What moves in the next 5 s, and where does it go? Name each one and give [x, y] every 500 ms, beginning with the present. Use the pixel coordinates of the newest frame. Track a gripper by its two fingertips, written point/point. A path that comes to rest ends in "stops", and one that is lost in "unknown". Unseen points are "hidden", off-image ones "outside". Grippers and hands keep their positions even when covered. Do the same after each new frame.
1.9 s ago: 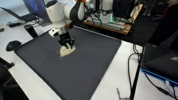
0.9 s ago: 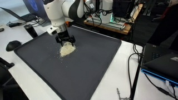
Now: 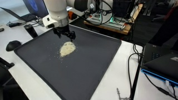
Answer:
gripper: [61, 38]/[71, 41] [59, 38]/[70, 42] [60, 40]/[70, 45] [59, 43]/[69, 49] [60, 48]/[70, 54] [62, 48]/[70, 56] [64, 46]/[72, 53] [65, 41]/[74, 49] [68, 38]/[76, 45] [68, 34]/[76, 41] [67, 33]/[75, 39]

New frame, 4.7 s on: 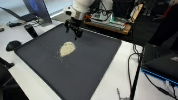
gripper: [67, 33]/[75, 40] [67, 33]/[75, 38] [67, 33]/[74, 37] [69, 34]/[76, 37] [69, 35]/[76, 37] [65, 34]/[72, 36] [63, 32]/[69, 33] [61, 32]/[67, 33] [58, 33]/[64, 33] [54, 34]/[61, 35] [50, 38]/[58, 38]

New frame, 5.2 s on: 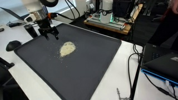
gripper: [49, 40]/[57, 40] [48, 42]/[58, 39] [51, 43]/[60, 38] [54, 45]/[63, 38] [57, 48]/[66, 40] [56, 51]/[66, 43] [55, 53]/[66, 47] [57, 48]/[68, 44] [60, 43]/[72, 40] [63, 38]/[75, 38] [63, 35]/[74, 37]

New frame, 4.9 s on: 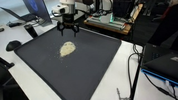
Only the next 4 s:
gripper: [63, 36]/[74, 37] [64, 35]/[75, 37] [69, 37]/[79, 39] [69, 39]/[79, 41] [69, 39]/[78, 40] [69, 39]/[78, 39] [67, 37]/[76, 36] [65, 34]/[75, 33] [64, 31]/[74, 30]

